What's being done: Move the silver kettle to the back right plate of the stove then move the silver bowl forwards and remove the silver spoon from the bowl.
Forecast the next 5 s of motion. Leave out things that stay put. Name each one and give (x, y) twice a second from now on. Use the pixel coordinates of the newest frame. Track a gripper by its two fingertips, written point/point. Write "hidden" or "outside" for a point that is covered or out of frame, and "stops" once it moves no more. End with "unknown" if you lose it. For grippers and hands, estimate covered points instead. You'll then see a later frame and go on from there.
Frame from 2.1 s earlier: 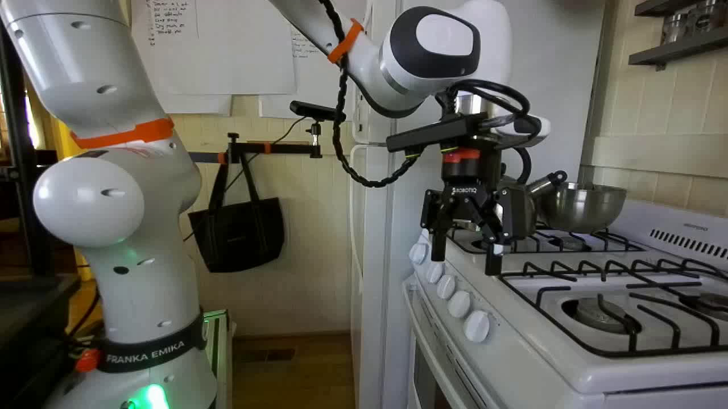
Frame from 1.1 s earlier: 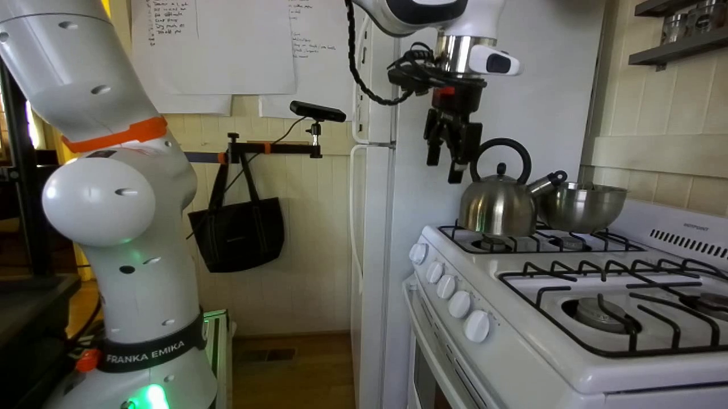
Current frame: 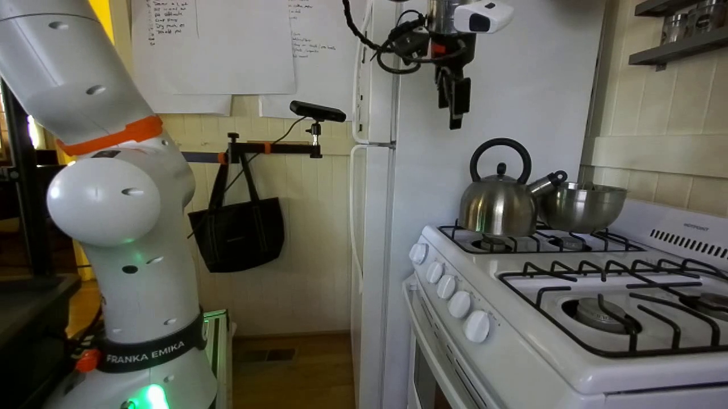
silver kettle: (502, 198) (502, 198) (502, 198) (502, 198) (502, 198) (502, 198) (503, 196) (504, 195) (497, 187) (488, 175) (478, 164)
gripper: (455, 130)/(443, 111) (481, 111)/(472, 90) (485, 111)/(477, 89) (485, 131)/(480, 108) (493, 145)/(492, 122) (499, 150)/(498, 126) (500, 153)/(500, 136) (501, 150)/(501, 145) (494, 147)/(494, 141) (479, 126)/(478, 120) (479, 113)/(478, 106)

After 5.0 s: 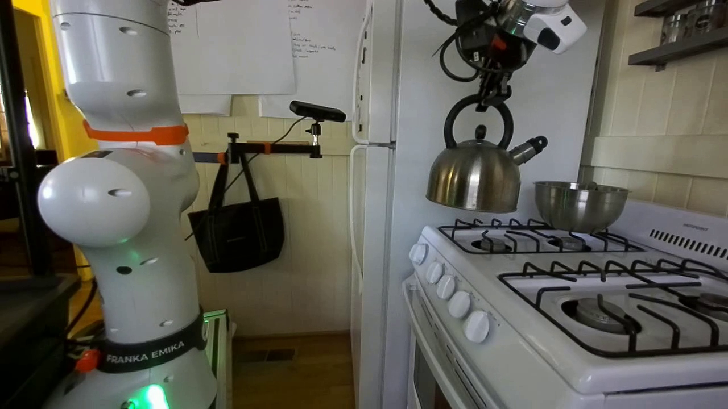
silver kettle: (478, 164) (508, 157) (538, 151) (631, 146) (697, 151) (723, 182) (727, 198) (727, 207) (727, 220) (727, 226) (727, 227)
gripper: (479, 113)/(478, 106) (523, 95)/(523, 87) (550, 95)/(551, 88) (644, 80)/(648, 70) outside outside outside outside outside outside outside

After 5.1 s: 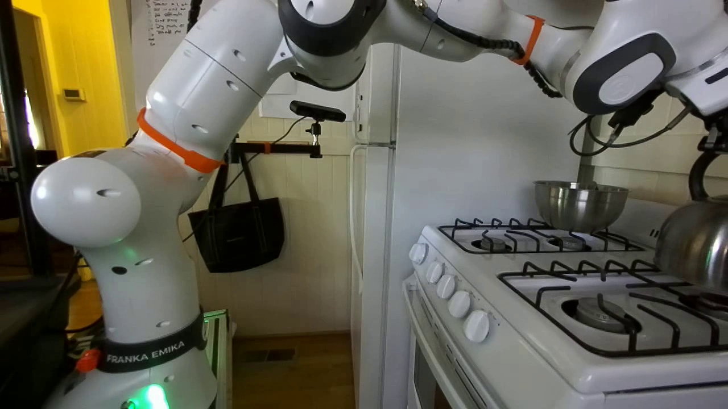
gripper: outside outside (705, 123)/(720, 83) (599, 140)/(606, 114) (555, 173)/(557, 153) (580, 183)/(586, 164) (577, 187)/(583, 168) (569, 203)/(576, 185) (567, 206)/(573, 187) (573, 213)/(578, 197) (579, 214)/(581, 209)

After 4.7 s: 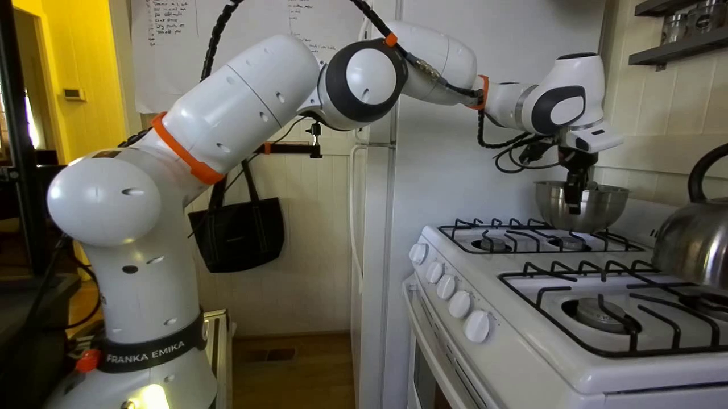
silver bowl: (581, 206) (591, 203) (598, 200) (593, 187) (568, 178) (535, 176) (514, 188) (490, 195) (489, 197) (491, 200) (496, 204)
silver spoon: (586, 202) (594, 197) (603, 194) (589, 182) (558, 173) (526, 170) (504, 183) (481, 190) (480, 192) (482, 195) (487, 199)
gripper: (575, 214)/(579, 201) (578, 215)/(579, 212) (590, 213)/(591, 210) (617, 189)/(614, 186) (588, 187)/(584, 184) (555, 183)/(552, 181) (537, 196)/(534, 194) (509, 201)/(505, 199) (506, 204)/(502, 202) (510, 208)/(507, 206) (516, 213)/(513, 211)

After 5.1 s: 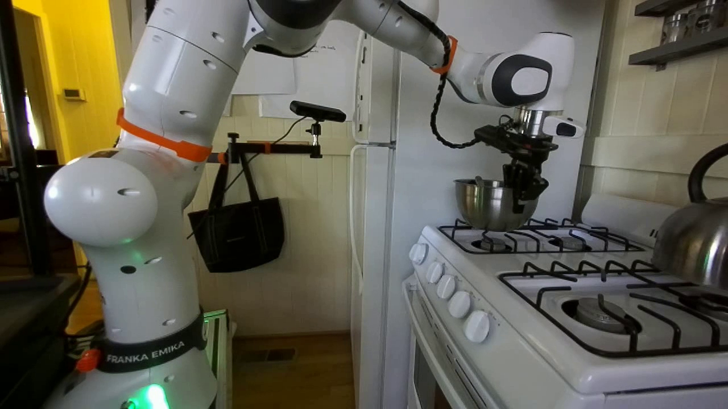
gripper: (517, 213)/(513, 211) (523, 209)/(510, 200) (535, 196)/(511, 183) (529, 166)/(502, 155) (513, 166)/(479, 158) (505, 165)/(467, 159) (502, 160)/(465, 156) (509, 162)/(473, 160) (507, 178)/(475, 175) (504, 189)/(477, 184) (500, 195)/(477, 192)

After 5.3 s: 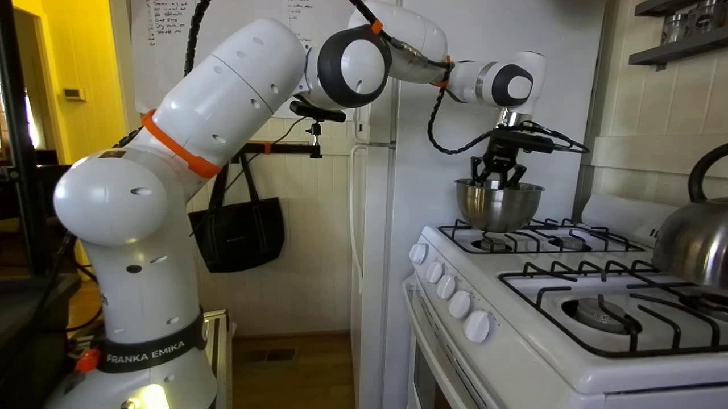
silver spoon: (489, 200) (490, 200) (511, 184) (532, 168) (554, 151) (562, 170) (541, 193) (528, 206) (527, 223) (523, 241) (527, 252)
gripper: (497, 199)/(479, 196) (488, 200)/(483, 199) (493, 185)/(488, 185) (510, 150)/(505, 150) (555, 137)/(549, 137) (569, 164)/(561, 163) (551, 193)/(544, 191) (539, 201)/(533, 199) (548, 220)/(543, 217) (549, 240)/(545, 237) (549, 253)/(545, 250)

